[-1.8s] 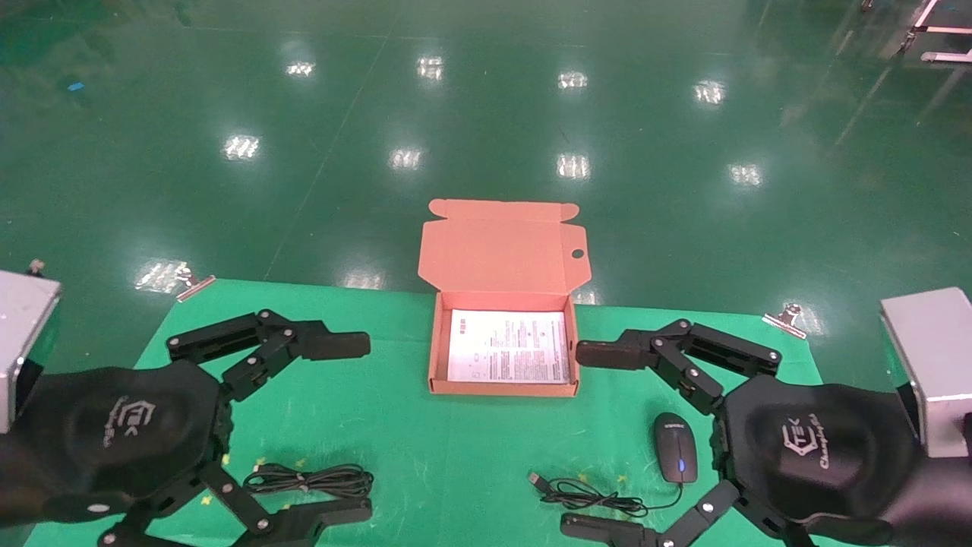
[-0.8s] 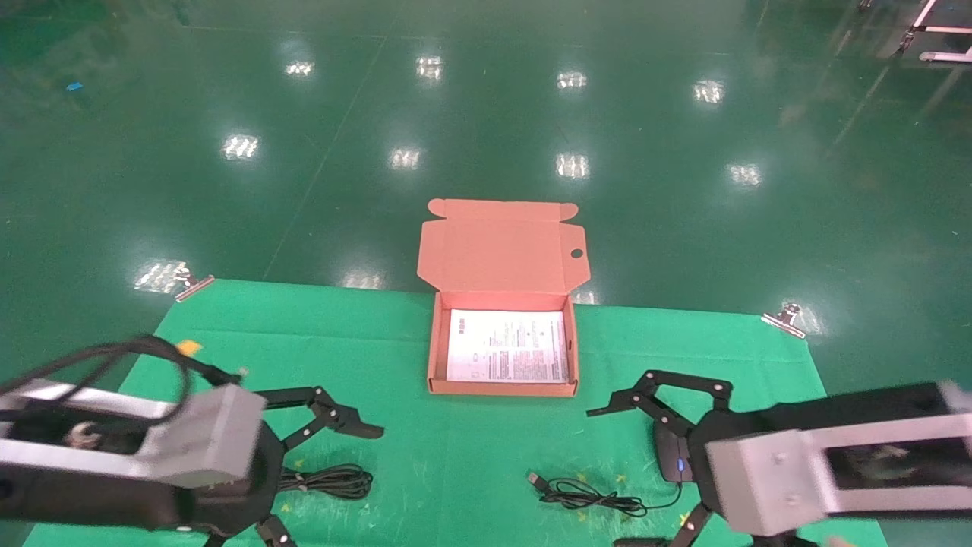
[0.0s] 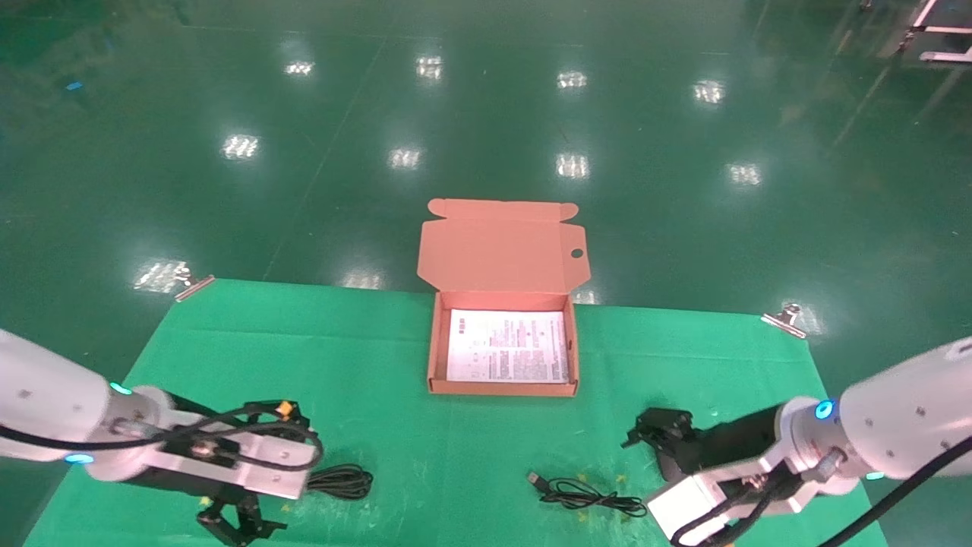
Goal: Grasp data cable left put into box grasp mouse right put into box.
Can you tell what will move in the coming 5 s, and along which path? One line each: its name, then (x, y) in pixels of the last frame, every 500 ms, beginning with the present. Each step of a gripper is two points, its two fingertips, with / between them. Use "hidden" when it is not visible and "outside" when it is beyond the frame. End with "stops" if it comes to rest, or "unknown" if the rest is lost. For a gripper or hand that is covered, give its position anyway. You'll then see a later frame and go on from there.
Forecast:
black bundled data cable: (308, 480) (308, 480) (308, 480) (308, 480) (308, 480) (309, 482) (310, 484) (290, 465) (271, 299) (314, 156) (324, 143)
black wired mouse: hidden hidden (674, 448) (674, 448) (674, 448) (674, 448) (674, 448) (682, 440) (678, 317) (591, 197) (536, 188)
robot's left gripper: (280, 535)/(307, 463) (302, 535)/(311, 469) (305, 529)/(310, 468) (301, 525)/(305, 466) (304, 520)/(308, 473) (309, 507)/(310, 487) (309, 501)/(310, 492) (275, 471)/(275, 463) (253, 335)/(253, 326) (306, 183)/(306, 173) (329, 138)/(328, 128)
robot's right gripper: (668, 527)/(629, 461) (636, 536)/(614, 471) (632, 528)/(611, 467) (630, 526)/(610, 466) (625, 520)/(610, 473) (618, 505)/(612, 486) (615, 498)/(614, 493) (641, 456)/(640, 453) (674, 274)/(675, 271) (596, 111)/(597, 107) (523, 42)/(523, 38)

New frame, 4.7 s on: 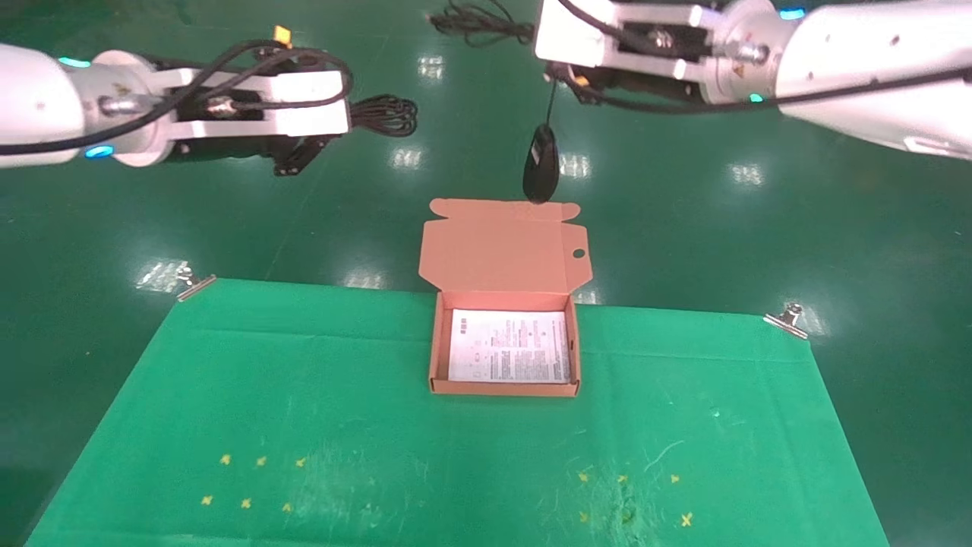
black bundled data cable: (334, 119) (317, 160) (301, 201) (270, 226) (246, 246) (247, 246) (290, 263) (409, 292) (506, 316) (513, 313) (522, 337)
black wired mouse: (541, 164) (532, 204) (524, 245) (501, 284) (471, 325) (477, 351) (488, 364) stops
robot's left gripper: (322, 153)/(321, 143) (325, 152)/(325, 143) (286, 218)/(286, 210) (246, 254)/(246, 245) (237, 259)/(237, 250) (237, 259)/(237, 250) (250, 262)/(250, 254) (371, 290)/(371, 283) (477, 315)/(478, 307) (502, 319)/(503, 312) (498, 309)/(501, 294)
robot's right gripper: (557, 68)/(557, 64) (518, 67)/(519, 63) (501, 168)/(502, 164) (477, 226)/(477, 223) (454, 272)/(455, 269) (485, 310)/(486, 307) (497, 312)/(498, 308) (561, 268)/(565, 251) (645, 234)/(658, 190) (677, 229)/(697, 165) (676, 217)/(698, 150)

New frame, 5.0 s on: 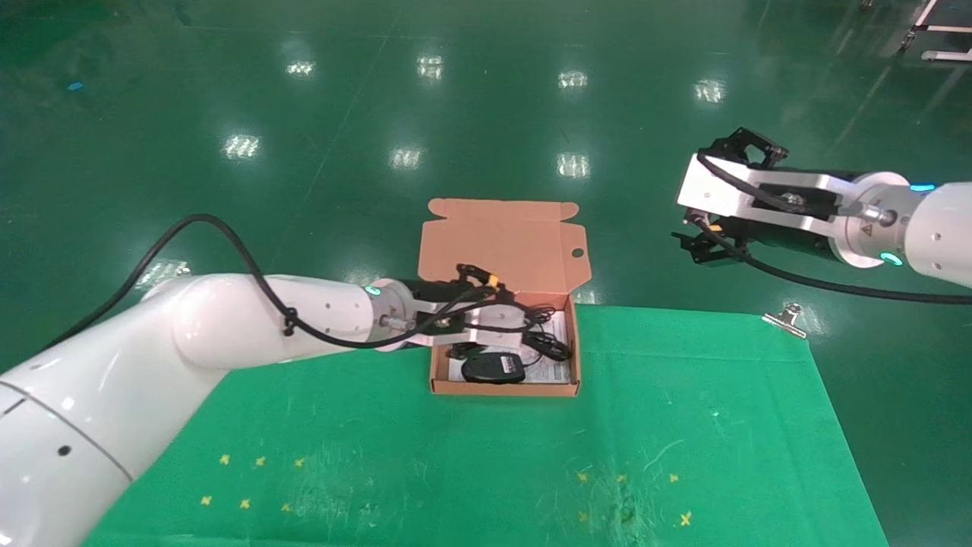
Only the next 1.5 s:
robot's left gripper: (498, 309)/(501, 294) (483, 266)/(488, 227) (476, 325)/(469, 267) (468, 361)/(450, 295)
robot's right gripper: (676, 217)/(698, 150) (684, 159)/(705, 86) (647, 258)/(669, 194) (598, 347)/(621, 284)

